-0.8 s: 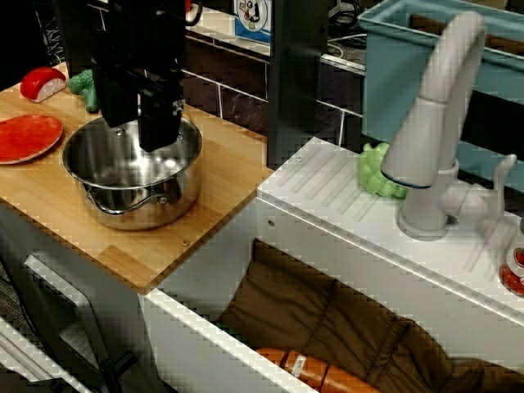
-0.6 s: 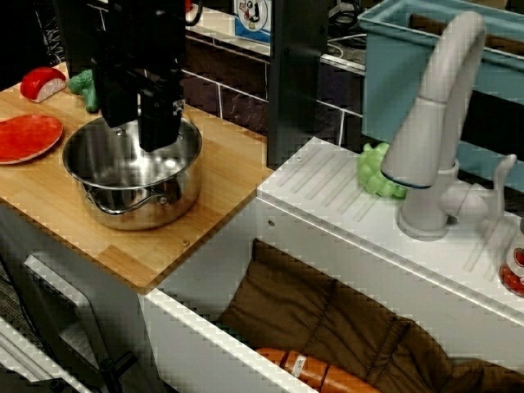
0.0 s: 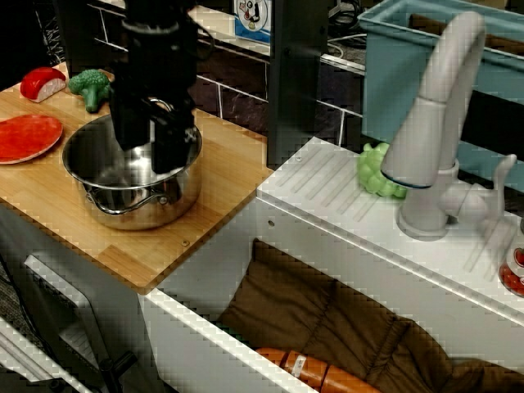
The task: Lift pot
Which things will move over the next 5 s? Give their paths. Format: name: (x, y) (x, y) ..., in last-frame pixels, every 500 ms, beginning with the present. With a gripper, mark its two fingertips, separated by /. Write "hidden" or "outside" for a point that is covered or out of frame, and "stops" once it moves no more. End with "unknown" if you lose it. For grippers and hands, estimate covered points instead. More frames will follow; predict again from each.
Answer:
stainless steel pot: (133, 170) (133, 171) (133, 173) (133, 175) (129, 180) (112, 179) (115, 151) (118, 123) (120, 94) (135, 41) (144, 12)
black robot gripper: (132, 147)/(167, 171) (151, 168)/(185, 195) (142, 187)/(178, 213) (136, 203)/(172, 228) (145, 213)/(161, 225) (145, 208)/(156, 216) (149, 170)/(160, 177) (153, 132)/(164, 139) (157, 94)/(168, 101) (171, 27)/(182, 33) outside

